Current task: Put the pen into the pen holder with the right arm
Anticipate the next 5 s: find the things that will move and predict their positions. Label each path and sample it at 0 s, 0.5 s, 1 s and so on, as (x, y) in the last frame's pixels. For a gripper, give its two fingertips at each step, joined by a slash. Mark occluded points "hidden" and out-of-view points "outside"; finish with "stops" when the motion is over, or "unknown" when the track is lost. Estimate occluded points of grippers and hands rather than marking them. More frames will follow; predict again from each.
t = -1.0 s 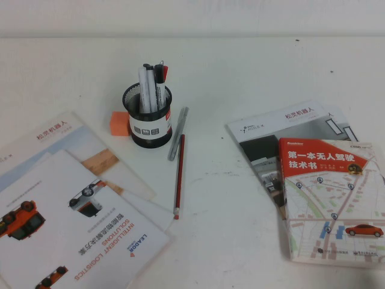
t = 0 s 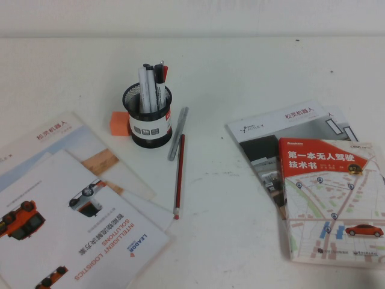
red pencil: (180, 176) (180, 176) (180, 176) (180, 176) (180, 176) (180, 176) (180, 176) (180, 176) (180, 176) (180, 176) (196, 173)
black robot gripper: outside outside outside outside outside (267, 182)/(274, 181) (237, 186)/(256, 184) (207, 189)/(231, 187) (189, 189)/(211, 187) (177, 189)/(193, 187) (195, 182)/(200, 181)

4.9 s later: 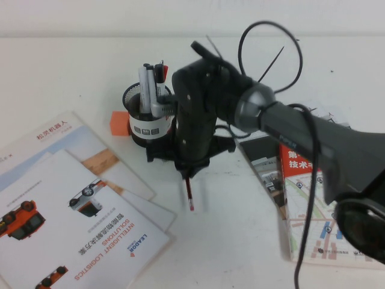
red pencil: (186, 169) (237, 190) (211, 117) (185, 44) (172, 60) (159, 76) (149, 89) stops
black robot gripper: (185, 179)/(190, 178) (235, 196)/(241, 194) (208, 128)/(212, 123) (181, 60)/(182, 52) (168, 68)/(170, 60) (154, 76)/(158, 68) (158, 90)/(163, 82) (233, 132)/(237, 120) (312, 158)/(318, 147) (384, 190)/(384, 179) outside

